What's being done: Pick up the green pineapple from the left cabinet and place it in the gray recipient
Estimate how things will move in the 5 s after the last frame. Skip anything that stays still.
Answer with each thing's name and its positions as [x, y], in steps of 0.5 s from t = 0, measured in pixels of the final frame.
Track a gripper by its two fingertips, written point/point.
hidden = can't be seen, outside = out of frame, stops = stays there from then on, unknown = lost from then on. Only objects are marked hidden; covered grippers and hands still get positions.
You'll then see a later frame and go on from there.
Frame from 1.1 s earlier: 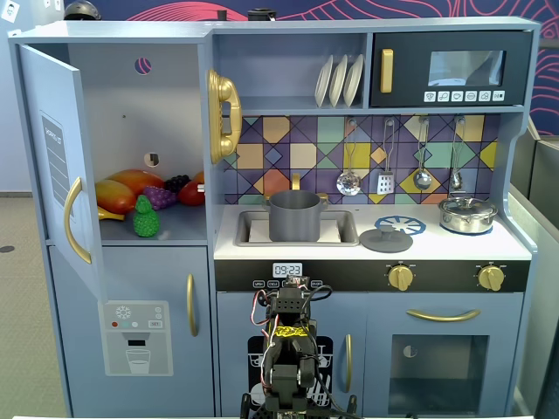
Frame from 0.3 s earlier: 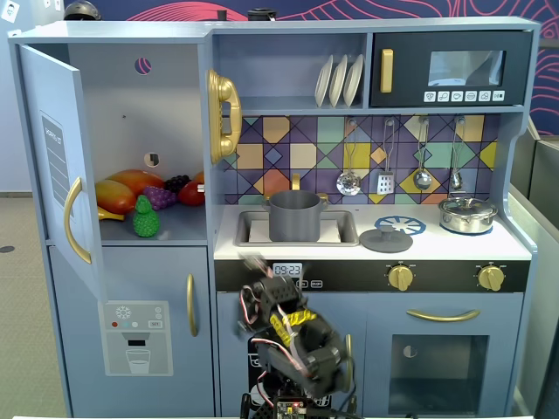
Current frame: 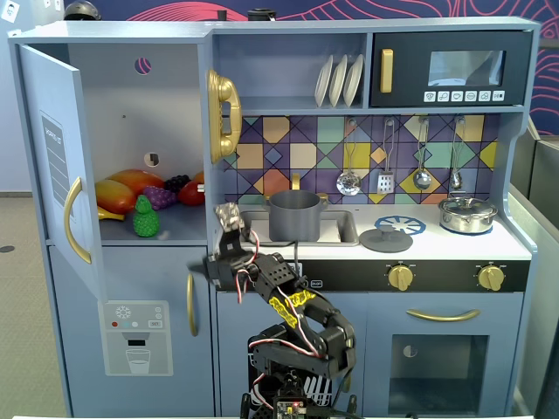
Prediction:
green toy pineapple: [146, 217] [146, 217] [146, 217] [146, 217] [144, 217] [134, 206] [161, 188] [264, 155] hidden hidden hidden
black robot gripper: [187, 267]/[192, 265] [151, 245]/[161, 240] [134, 237]/[166, 223] [128, 232]/[164, 217] [119, 228]/[158, 212] [115, 213]/[146, 206] [141, 192]/[174, 182] [249, 157]/[278, 154] [266, 169]/[302, 167] [276, 185]/[319, 182] [280, 183]/[324, 185]

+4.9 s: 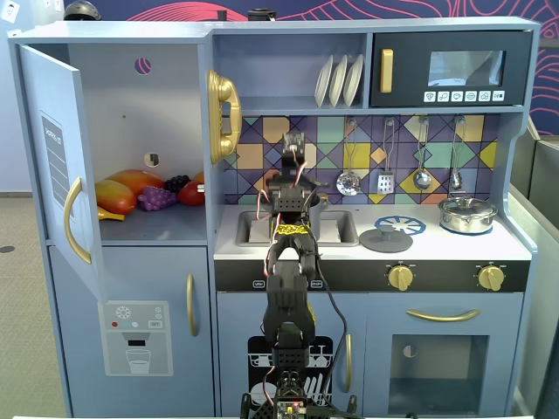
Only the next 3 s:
black robot gripper: [281, 182]/[331, 184] [274, 210]/[289, 209] [285, 290]/[291, 290] [284, 326]/[290, 326] stops

